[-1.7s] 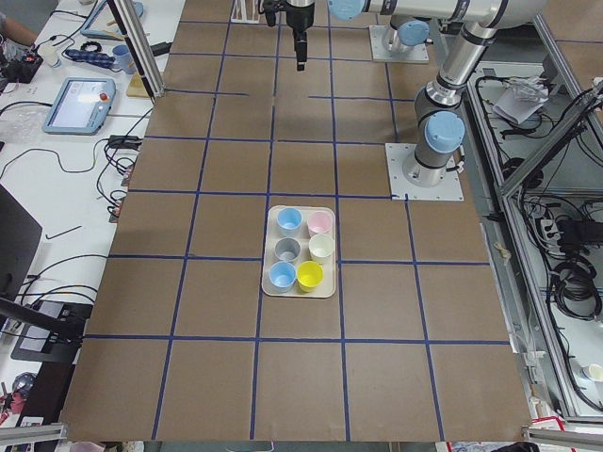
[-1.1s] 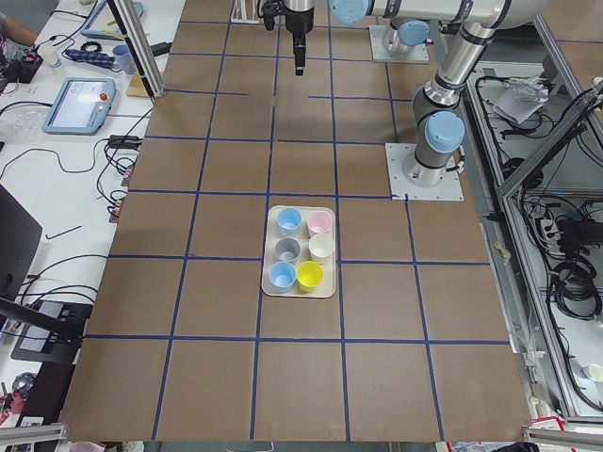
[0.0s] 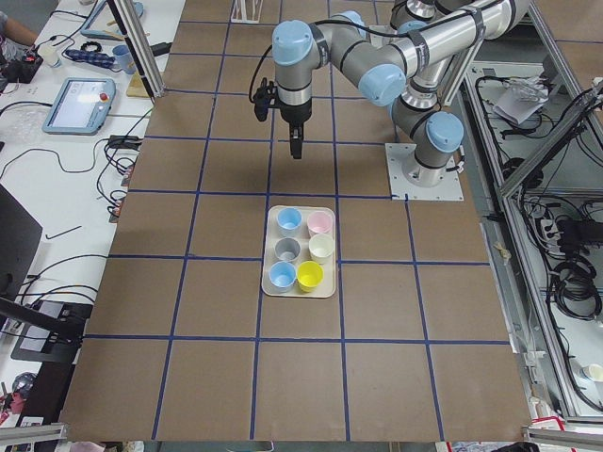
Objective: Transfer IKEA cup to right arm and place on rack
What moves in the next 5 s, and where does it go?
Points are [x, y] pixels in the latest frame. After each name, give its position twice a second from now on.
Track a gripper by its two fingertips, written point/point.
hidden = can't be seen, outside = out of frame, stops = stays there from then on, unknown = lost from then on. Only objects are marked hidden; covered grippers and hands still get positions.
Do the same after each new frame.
robot's left gripper: [298, 157]/[299, 132] [295, 195]/[298, 168] [288, 245]/[293, 215] [279, 289]/[286, 258] [272, 299]/[279, 269] [273, 305]/[279, 275] [274, 304]/[280, 276] [279, 296]/[281, 287] [278, 290]/[279, 289] [280, 269]/[281, 268] [272, 192]/[273, 191]

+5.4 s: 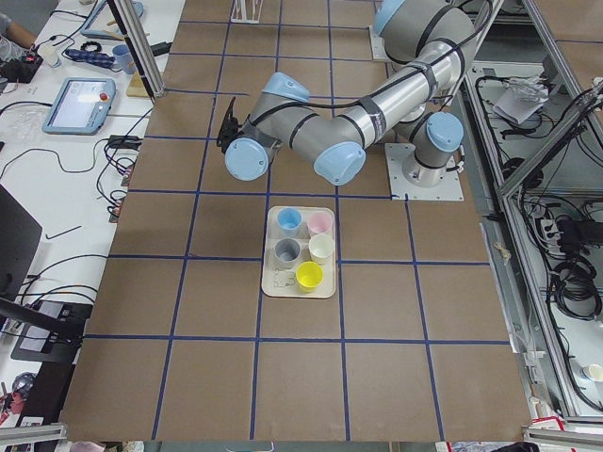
light blue cup: hidden hidden [277, 47] [281, 29] [285, 11] [287, 6] [289, 2] [289, 1] [289, 1] hidden hidden
robot's left gripper: [276, 132]/[276, 131] [276, 85]/[276, 84] [279, 49]/[279, 48] [281, 25]/[281, 25] [284, 13]/[284, 12] [287, 6]/[287, 5] [287, 4]/[287, 3] [287, 5]/[287, 2] [287, 10]/outside [286, 9]/outside [287, 18]/outside

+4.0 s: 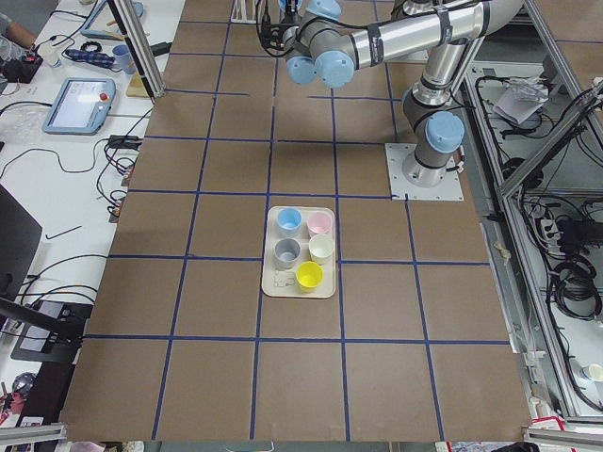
robot's left gripper: [287, 10]/outside [286, 9]/outside [287, 18]/outside [300, 38]/[299, 11] [302, 68]/[300, 42] [289, 85]/[284, 58] [282, 85]/[277, 65] [283, 74]/[278, 55] [283, 71]/[280, 52] [280, 72]/[278, 53] [283, 72]/[283, 54]
robot's right gripper: outside outside outside outside outside [299, 4]/[310, 5] outside outside outside outside outside

